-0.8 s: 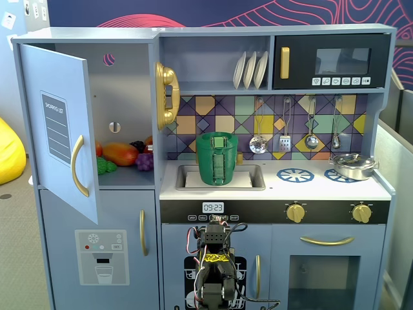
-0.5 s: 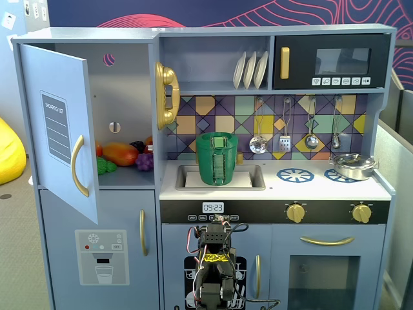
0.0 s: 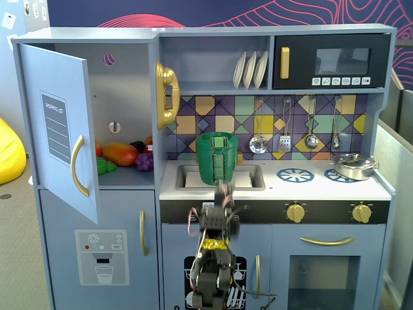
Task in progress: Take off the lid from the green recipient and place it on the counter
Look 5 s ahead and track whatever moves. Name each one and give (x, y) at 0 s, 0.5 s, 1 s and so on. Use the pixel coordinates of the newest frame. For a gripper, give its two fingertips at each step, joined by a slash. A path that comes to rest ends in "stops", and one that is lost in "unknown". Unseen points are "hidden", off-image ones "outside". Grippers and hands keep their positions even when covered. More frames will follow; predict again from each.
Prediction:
green plastic lid: (217, 140) (217, 140) (217, 140) (217, 140) (217, 140) (218, 131) (264, 129) (286, 156) (288, 174) (287, 178) (286, 178)
black robot gripper: (216, 214)/(230, 216) (214, 164)/(232, 165) (214, 147)/(232, 148) (213, 143)/(231, 143) (213, 142)/(227, 142) (213, 133)/(225, 133) (252, 129)/(262, 131) (271, 155)/(282, 158) (273, 173)/(285, 175) (254, 177)/(267, 180) (228, 192)/(243, 196)

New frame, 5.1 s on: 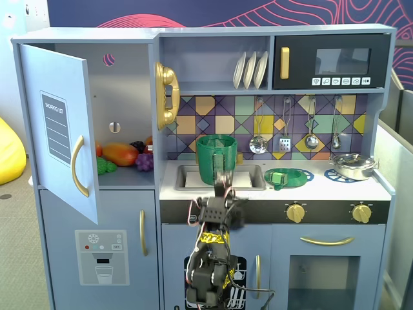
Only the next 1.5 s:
black robot gripper: (221, 207)/(237, 210) (213, 240)/(221, 240) stops

